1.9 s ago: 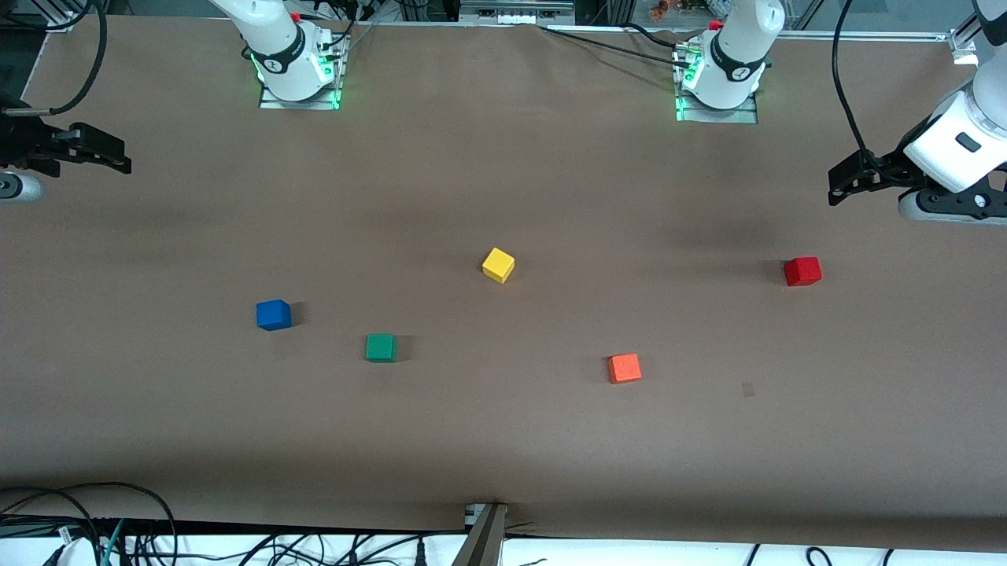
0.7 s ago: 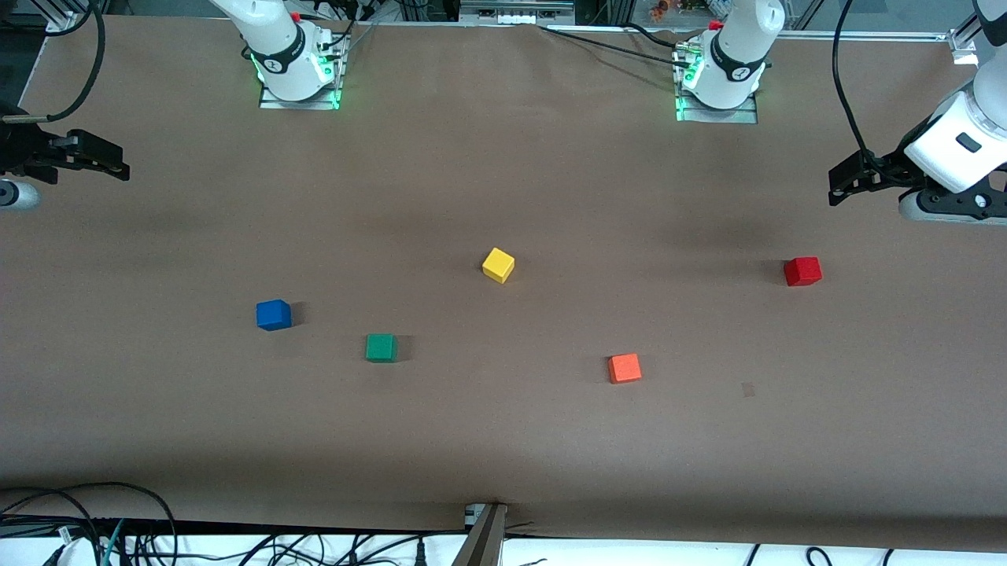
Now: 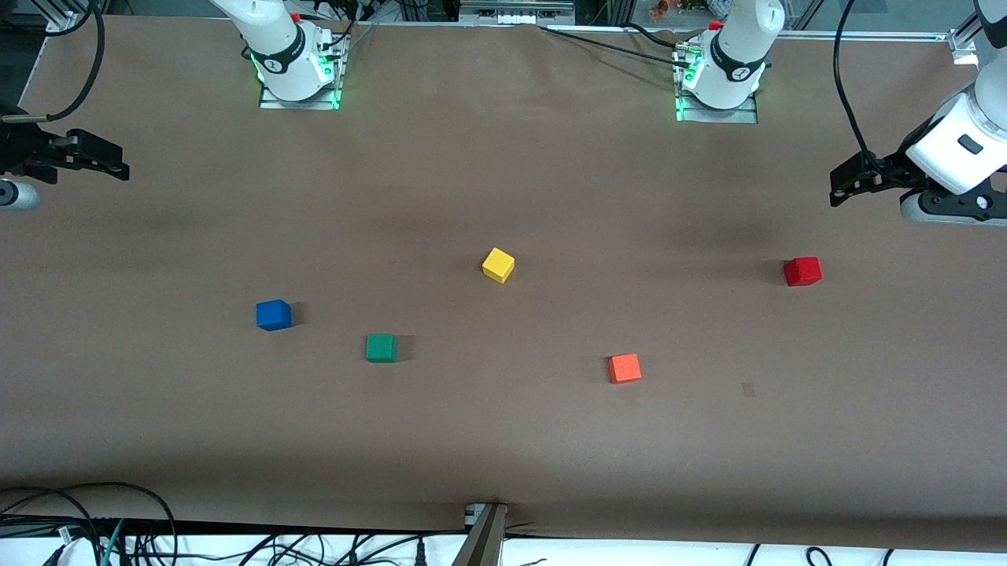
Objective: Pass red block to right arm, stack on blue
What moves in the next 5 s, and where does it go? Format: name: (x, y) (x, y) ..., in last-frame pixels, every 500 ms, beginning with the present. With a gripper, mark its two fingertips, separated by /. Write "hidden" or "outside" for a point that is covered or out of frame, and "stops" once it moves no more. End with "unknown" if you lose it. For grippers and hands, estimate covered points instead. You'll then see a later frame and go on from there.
red block: (802, 272) (802, 272) (802, 272) (802, 272) (802, 272) (802, 272) (802, 272) (802, 272) (804, 274) (815, 294) (806, 306)
robot's left gripper: (833, 200)/(897, 204) (833, 202)/(897, 206) (836, 211)/(897, 213) (831, 228)/(885, 226) (812, 252)/(861, 250) (800, 272)/(845, 271) (790, 283)/(831, 281) (778, 278)/(817, 277) (787, 280)/(811, 280) (799, 299)/(824, 301) (788, 307)/(813, 314)
robot's right gripper: (58, 178)/(124, 174) (59, 178)/(125, 174) (59, 179)/(125, 175) (59, 179)/(124, 176) (58, 179)/(124, 176) (58, 179)/(124, 176) (58, 179)/(124, 176) (58, 179)/(124, 176) (60, 180)/(125, 176) (64, 181)/(129, 177) (77, 191)/(139, 187)

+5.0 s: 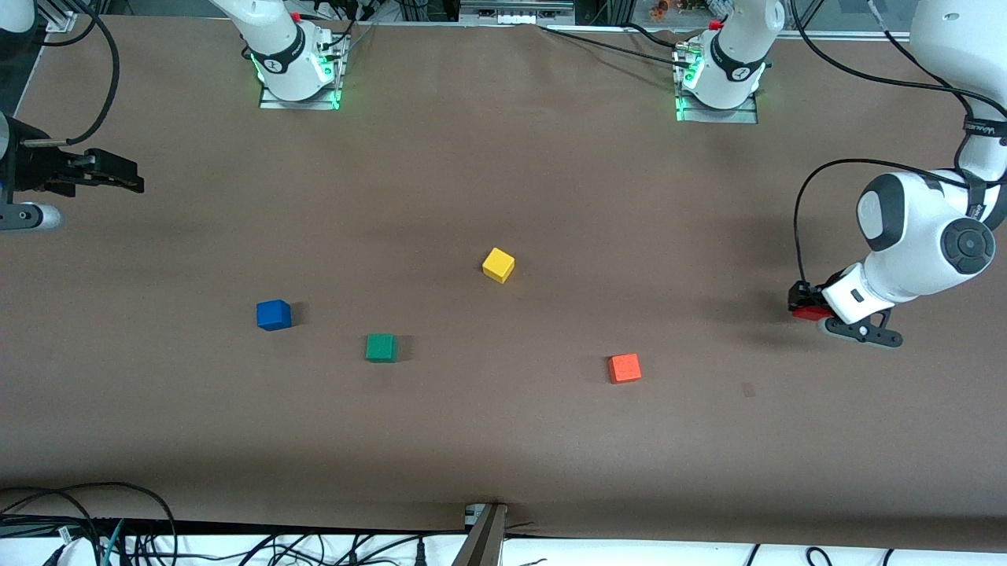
red block: (809, 305) (753, 326) (677, 329) (587, 310) (504, 277) (459, 256) (444, 255) stops
robot's left gripper: (791, 307)/(816, 313) (734, 319)/(751, 337) (665, 322)/(676, 347) (573, 301)/(577, 332) (489, 267)/(491, 298) (441, 246)/(445, 277) (421, 243)/(426, 274) stops
robot's right gripper: (76, 190)/(139, 186) (78, 192)/(141, 187) (89, 197)/(149, 192) (150, 209)/(198, 200) (232, 232)/(259, 221) (299, 252)/(304, 247) (336, 269)/(333, 269) (384, 271)/(380, 271) (417, 273)/(415, 273) (428, 267)/(427, 266) (429, 260)/(429, 259)

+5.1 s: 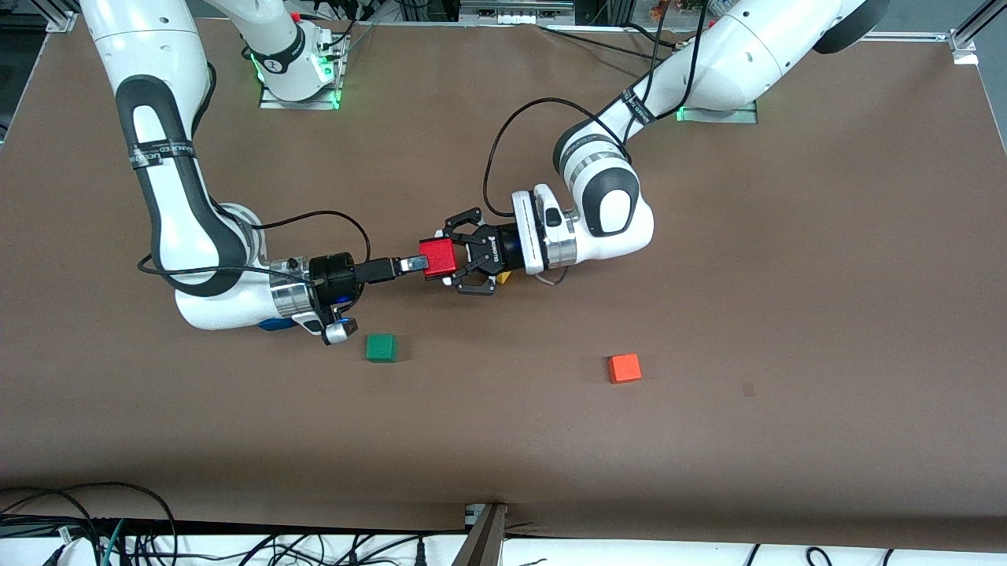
red block: (437, 256) (437, 256) (431, 262) (385, 285) (317, 310) (272, 315) (259, 318) (253, 318) (255, 316) (261, 314) (263, 310)
robot's left gripper: (420, 247)/(426, 278) (419, 247)/(425, 279) (421, 237)/(429, 286) (429, 235)/(441, 291) (459, 246)/(469, 304) (484, 245)/(488, 303) (515, 222)/(514, 281) (532, 225)/(539, 277) (570, 231)/(591, 273) (656, 230)/(701, 261) (761, 228)/(823, 245)
robot's right gripper: (430, 260)/(431, 259) (441, 259)/(442, 256) (439, 262)/(439, 258) (387, 287)/(392, 281) (310, 314)/(328, 307) (256, 321)/(281, 313) (242, 325)/(268, 320) (239, 321)/(266, 317) (241, 320)/(268, 316) (248, 319)/(274, 315) (250, 316)/(276, 312)

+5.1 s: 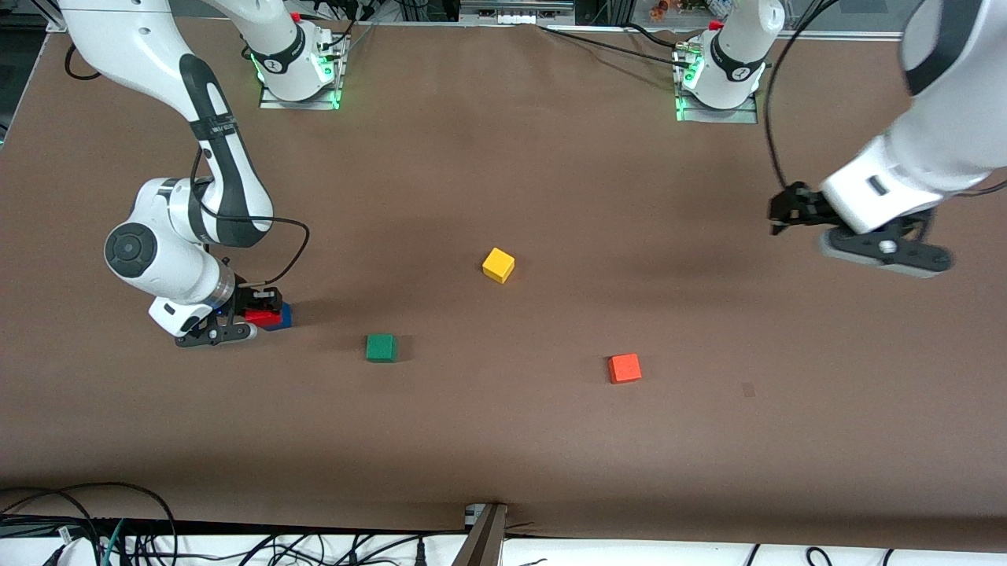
robot's left gripper: (775, 228)/(838, 243) (831, 215)/(896, 222) (832, 204)/(897, 208) (824, 201)/(888, 205) stops
robot's right gripper: (250, 315)/(276, 312) (247, 311)/(273, 307) (247, 310)/(273, 306) (248, 310)/(274, 307) (248, 311)/(274, 308) (231, 313)/(275, 308) (206, 303)/(254, 296) (151, 267)/(205, 260) (107, 237)/(167, 229) (55, 180)/(123, 170) (71, 147)/(137, 138)

